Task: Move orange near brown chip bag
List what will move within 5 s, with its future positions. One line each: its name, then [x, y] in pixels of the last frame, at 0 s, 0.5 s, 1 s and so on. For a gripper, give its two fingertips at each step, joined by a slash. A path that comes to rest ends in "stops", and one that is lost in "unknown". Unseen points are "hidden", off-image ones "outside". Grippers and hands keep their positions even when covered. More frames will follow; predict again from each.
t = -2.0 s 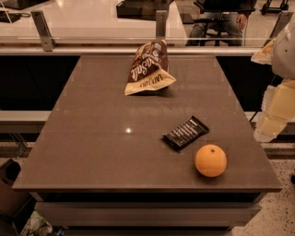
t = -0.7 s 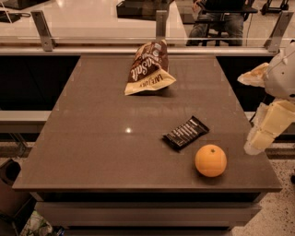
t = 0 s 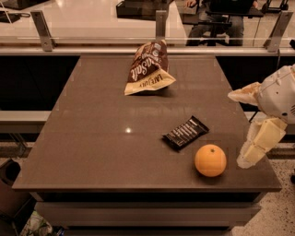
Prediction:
orange: [211, 160] [211, 160] [211, 160] [211, 160] [210, 160] [209, 158] [208, 157] [208, 157] [209, 150] [219, 125] [231, 94]
robot gripper: [229, 95]/[241, 165] [223, 104]/[239, 174] [218, 112]/[238, 183] [210, 118]/[233, 189] [204, 130]/[221, 183] [200, 141]/[210, 174] [200, 141]/[208, 171] [199, 141]/[207, 172] [201, 135]/[209, 164] [211, 111]/[218, 137] [225, 83]/[229, 105]

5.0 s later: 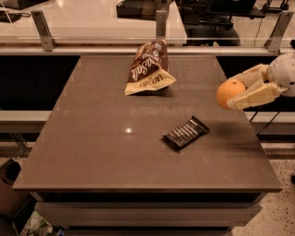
orange: [231, 94] [232, 78] [221, 75] [211, 75] [206, 74] [202, 78] [200, 80] [200, 80] stops
robot gripper: [225, 83]/[229, 105] [228, 66]/[226, 86] [219, 65]/[212, 83] [211, 66]/[201, 81] [207, 66]/[196, 78] [203, 70]/[192, 82] [201, 73]/[189, 84] [201, 73]/[189, 85] [201, 73]/[189, 85] [201, 74]/[187, 87] [203, 74]/[181, 95]

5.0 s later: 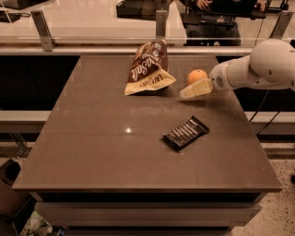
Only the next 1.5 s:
robot gripper: [203, 74]/[181, 95] [204, 74]/[182, 93] [214, 68]/[192, 83] [224, 61]/[201, 74]

